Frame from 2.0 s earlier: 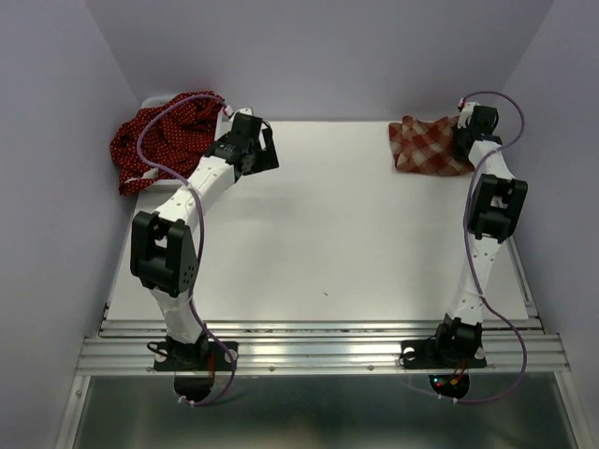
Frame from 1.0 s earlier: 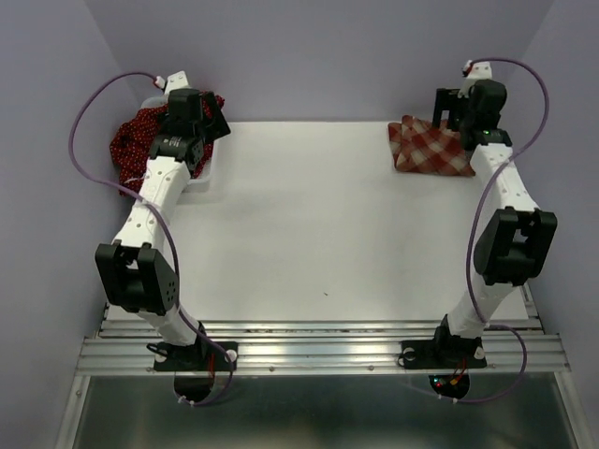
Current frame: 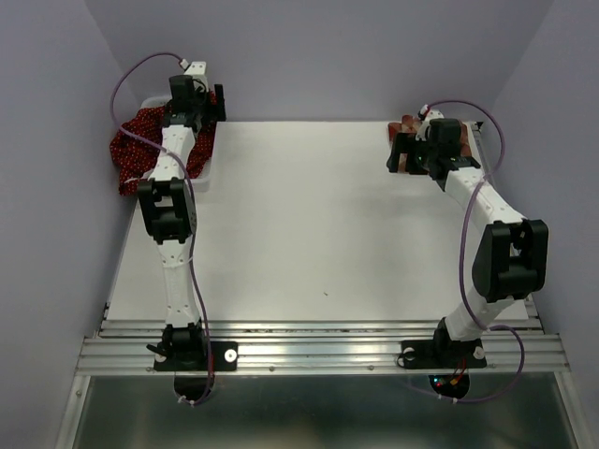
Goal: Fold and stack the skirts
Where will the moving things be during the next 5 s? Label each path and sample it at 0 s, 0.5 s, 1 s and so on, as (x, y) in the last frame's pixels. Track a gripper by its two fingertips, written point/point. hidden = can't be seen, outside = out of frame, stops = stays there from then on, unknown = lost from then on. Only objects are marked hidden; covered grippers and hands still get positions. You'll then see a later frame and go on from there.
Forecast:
red polka-dot skirt: (183, 131) (185, 132) (187, 122) (193, 84) (274, 104) (346, 147) (338, 197) (328, 210) stops
robot's left gripper: (197, 110)/(223, 110) (208, 104)/(210, 103) (195, 85)/(195, 85) outside outside (327, 33)/(327, 33) (274, 176)/(291, 170) (254, 169)/(279, 159) (256, 229)/(282, 221) (275, 254)/(298, 248) (294, 245)/(294, 245)
robot's right gripper: (387, 163)/(416, 163) (389, 162)/(418, 164) (388, 165)/(417, 167) (391, 171)/(420, 173) (405, 162)/(436, 169) (428, 158)/(458, 172) (404, 184)/(433, 194) (373, 205)/(399, 209) (361, 219)/(387, 223) (361, 219)/(372, 222) (367, 182)/(368, 182)

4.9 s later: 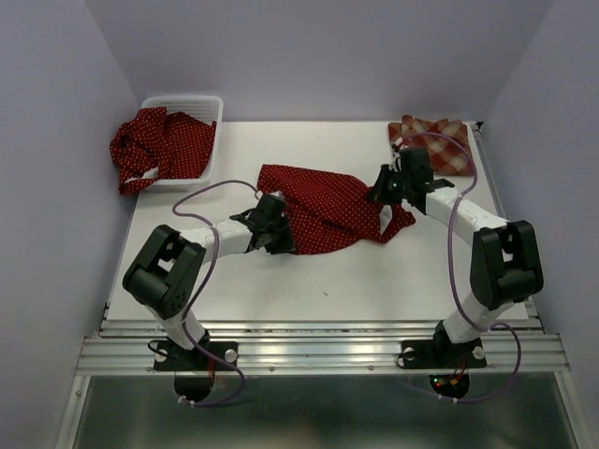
red polka-dot skirt: (328, 208) (328, 203) (329, 197) (329, 196) (329, 196) (333, 186) (337, 175) (331, 130) (319, 107) (322, 192) (326, 201)
robot's left gripper: (290, 249)/(296, 248) (285, 244)/(285, 244) (281, 248)/(281, 248) (281, 248)/(281, 248) (282, 248)/(282, 248) (280, 198)/(280, 198) (238, 108)/(238, 108) (252, 80)/(252, 80) (245, 70)/(245, 70) (270, 224)/(270, 224) (276, 241)/(276, 241)
robot's right gripper: (366, 197)/(367, 197) (369, 139)/(370, 139) (373, 151)/(400, 156) (396, 222)/(423, 235) (399, 230)/(407, 235) (415, 179)/(415, 179) (481, 97)/(481, 97) (416, 82)/(416, 82) (433, 63)/(433, 63) (403, 224)/(403, 224) (410, 242)/(410, 242)

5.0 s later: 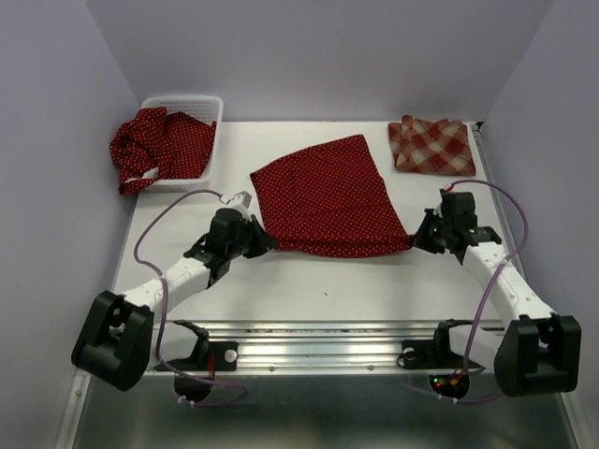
robot's left gripper: (276, 241)/(276, 241) (272, 256)/(272, 256) (271, 231)/(271, 231) (265, 211)/(265, 211) (263, 201)/(263, 201) (263, 199)/(263, 199) (261, 197)/(261, 197) (242, 197)/(266, 184) (236, 210)/(260, 197) (233, 215)/(257, 202) (230, 218)/(255, 205)
robot's right gripper: (410, 242)/(410, 242) (421, 236)/(421, 236) (416, 184)/(416, 184) (403, 156)/(403, 156) (392, 146)/(392, 146) (384, 147)/(384, 147) (375, 151)/(376, 151) (366, 138)/(387, 140) (344, 163)/(367, 163) (327, 170)/(348, 170) (321, 155)/(341, 155)

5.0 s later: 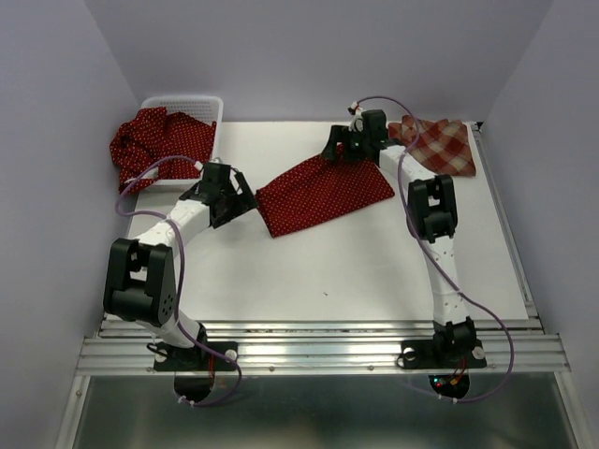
red polka-dot skirt: (325, 191) (325, 190) (326, 190) (328, 188) (330, 187) (321, 193) (319, 193) (312, 191) (304, 200) stops
robot's left gripper: (230, 218)/(255, 205) (236, 220)/(260, 207) (253, 216)/(275, 204) (267, 209)/(278, 204) (273, 203)/(273, 203) (263, 208)/(263, 208) (266, 203)/(266, 203) (268, 194)/(268, 194) (260, 194)/(260, 194) (253, 197)/(253, 197) (252, 197)/(252, 197)
robot's right gripper: (321, 156)/(341, 156) (335, 150)/(359, 149) (350, 167)/(377, 166) (355, 164)/(382, 163) (360, 167)/(388, 166) (333, 176)/(355, 172) (314, 195)/(320, 193) (304, 198)/(309, 197) (292, 210)/(296, 209) (286, 199)/(313, 197) (347, 186)/(373, 186)

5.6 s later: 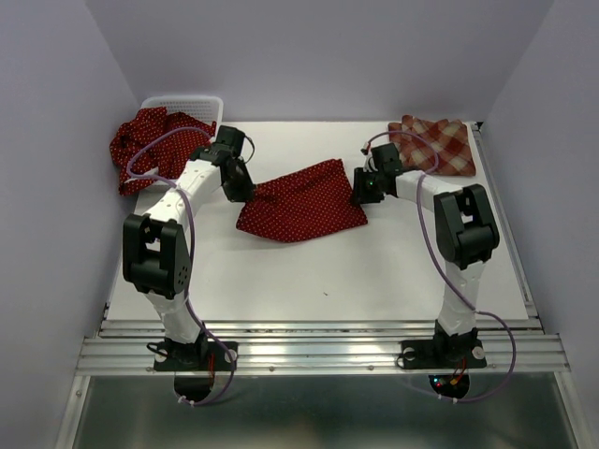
red polka-dot skirt: (303, 203) (303, 207) (307, 212) (313, 213) (316, 213) (317, 214) (321, 214) stops
robot's left gripper: (251, 200)/(251, 200) (258, 195)/(258, 195) (283, 195)/(283, 195) (305, 200)/(305, 200) (325, 196)/(325, 196) (330, 206)/(330, 206) (338, 209)/(338, 209) (341, 206)/(367, 196) (316, 182)/(344, 171) (246, 200)/(272, 185) (248, 197)/(276, 184)
robot's right gripper: (349, 203)/(357, 203) (343, 215)/(347, 215) (342, 221)/(346, 221) (342, 223)/(346, 224) (342, 223)/(345, 224) (342, 223)/(345, 224) (348, 226)/(356, 228) (368, 216)/(391, 222) (347, 221)/(371, 220) (307, 208)/(329, 204) (320, 199)/(344, 198)

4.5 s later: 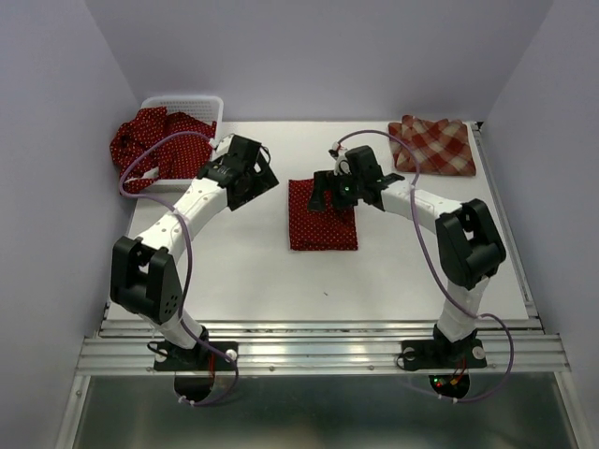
red polka-dot skirt: (323, 214) (323, 214) (324, 212) (328, 208) (328, 208) (328, 208) (325, 199) (319, 184) (318, 181) stops
robot's left gripper: (246, 200)/(272, 185) (249, 197)/(276, 184) (269, 204)/(296, 196) (264, 203)/(292, 195) (256, 194)/(284, 185) (250, 192)/(277, 182) (241, 193)/(268, 183) (232, 193)/(260, 182) stops
robot's right gripper: (307, 208)/(329, 204) (320, 199)/(344, 198) (320, 198)/(341, 193) (332, 193)/(355, 187) (341, 222)/(364, 223) (325, 250)/(346, 250) (330, 227)/(351, 227) (341, 194)/(358, 197) (340, 176)/(357, 181) (345, 186)/(366, 192) (339, 183)/(358, 190)

